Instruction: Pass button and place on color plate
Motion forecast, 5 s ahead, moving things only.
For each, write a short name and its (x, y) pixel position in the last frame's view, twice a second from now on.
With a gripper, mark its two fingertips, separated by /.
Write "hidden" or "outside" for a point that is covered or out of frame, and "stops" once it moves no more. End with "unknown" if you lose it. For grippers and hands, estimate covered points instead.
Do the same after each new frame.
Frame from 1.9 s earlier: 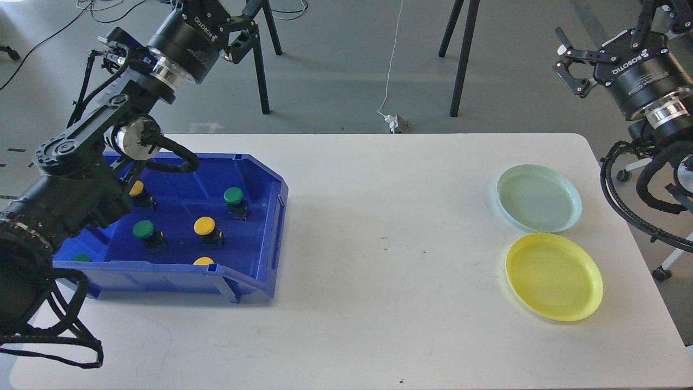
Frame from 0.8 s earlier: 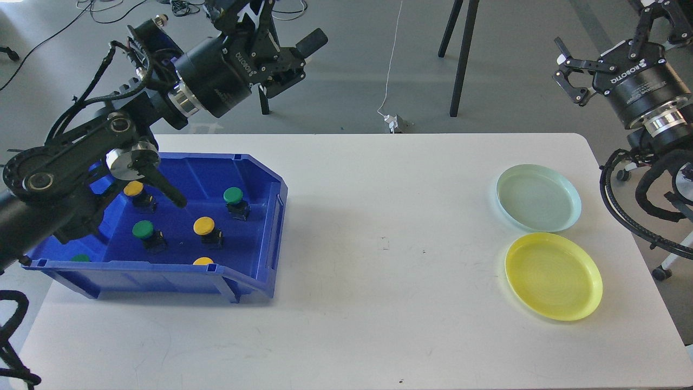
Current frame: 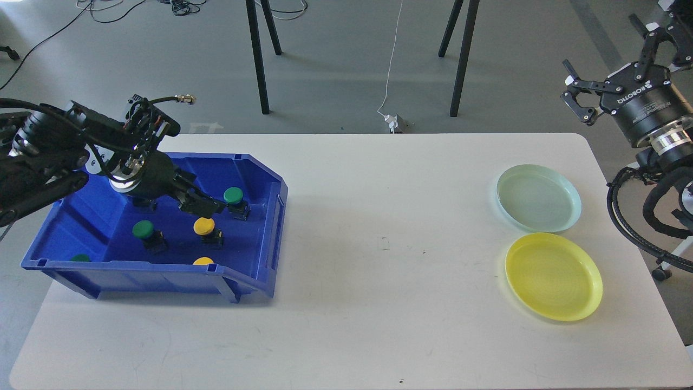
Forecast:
yellow push button: (208, 232) (208, 232) (208, 232) (208, 232) (209, 232) (209, 209) (249, 143) (384, 112) (412, 123) stops
robot's left gripper: (216, 204)/(187, 180) (222, 231)/(194, 207) (225, 231)/(196, 209) (218, 233)/(195, 217) (208, 227)/(205, 225) (201, 208)/(200, 206) (233, 129)/(231, 128) (380, 97)/(379, 99) (393, 119)/(392, 121) stops
robot's right gripper: (630, 15)/(569, 57) (631, 22)/(570, 63) (630, 29)/(569, 70) (629, 36)/(570, 75) (629, 40)/(570, 79) (632, 40)/(572, 79) (611, 69)/(561, 110) (537, 77)/(502, 131) (470, 87)/(433, 144) (438, 101)/(407, 151) (417, 118)/(414, 123)

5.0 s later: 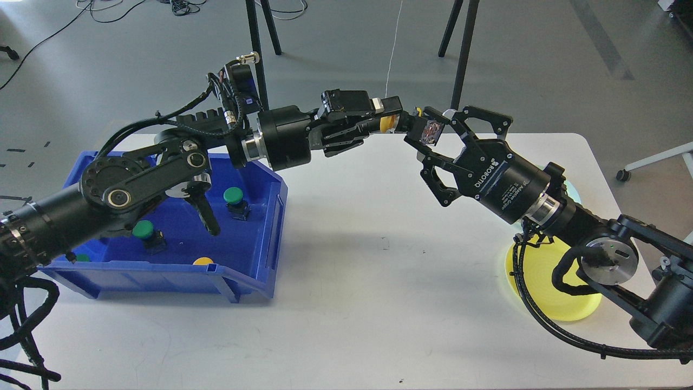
yellow push button: (413, 126) (430, 128) (497, 192) (560, 259) (572, 279) (561, 287) stops
robot's left gripper: (394, 120)/(393, 122) (394, 109)/(385, 130) (395, 108)/(387, 130) (396, 109)/(388, 131) (396, 109)/(388, 131) (325, 88)/(317, 109) (219, 160)/(198, 156) (168, 215)/(143, 206) (156, 227)/(130, 219) (150, 225)/(124, 218) (148, 233)/(128, 228)
robot's right gripper: (417, 118)/(414, 122) (427, 117)/(427, 118) (511, 168)/(510, 168) (568, 267)/(567, 267) (605, 270)/(557, 283) (582, 177)/(532, 198) (568, 36)/(518, 84) (578, 43)/(529, 89) (577, 55)/(529, 100) (578, 60)/(530, 105) (578, 63)/(530, 107)

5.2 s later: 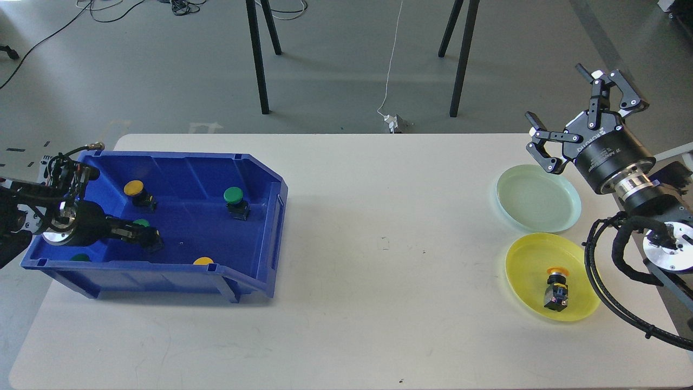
green push button: (147, 234) (151, 224) (166, 162) (339, 84) (394, 96) (394, 96) (394, 96) (394, 97) (393, 98) (406, 101) (500, 113)
robot's left gripper: (142, 233)/(133, 230) (142, 231)/(141, 230) (158, 155)/(157, 155) (335, 86)/(334, 87) (378, 103)/(377, 105) (378, 100)/(376, 102) (377, 101)/(376, 102) (377, 101)/(376, 103) (376, 100)/(375, 102) (380, 89)/(370, 105) (380, 89)/(370, 106)
robot's right gripper: (577, 65)/(530, 109) (578, 69)/(530, 113) (579, 73)/(532, 115) (579, 107)/(533, 147) (505, 120)/(466, 163) (450, 93)/(419, 140) (434, 71)/(402, 120) (405, 73)/(382, 113) (390, 90)/(390, 90) (395, 92)/(395, 92) (521, 105)/(521, 105)

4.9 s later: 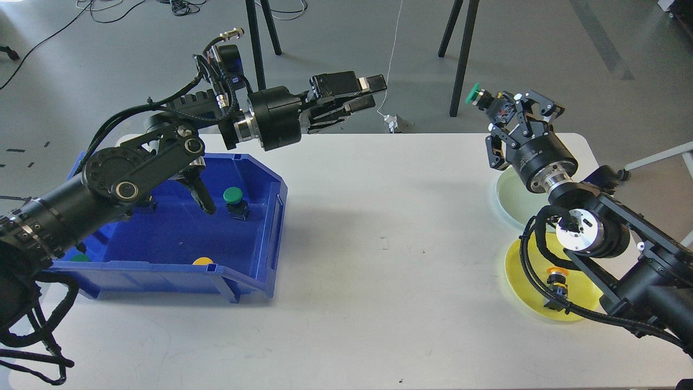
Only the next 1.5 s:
green push button: (493, 105) (557, 173) (549, 195) hidden
robot's left gripper: (380, 89)/(369, 106) (381, 90)/(371, 106) (381, 89)/(371, 106) (337, 40)/(336, 69)
robot's right gripper: (498, 99)/(498, 100) (565, 171)/(565, 171) (569, 182)/(545, 211) (555, 106)/(526, 142)

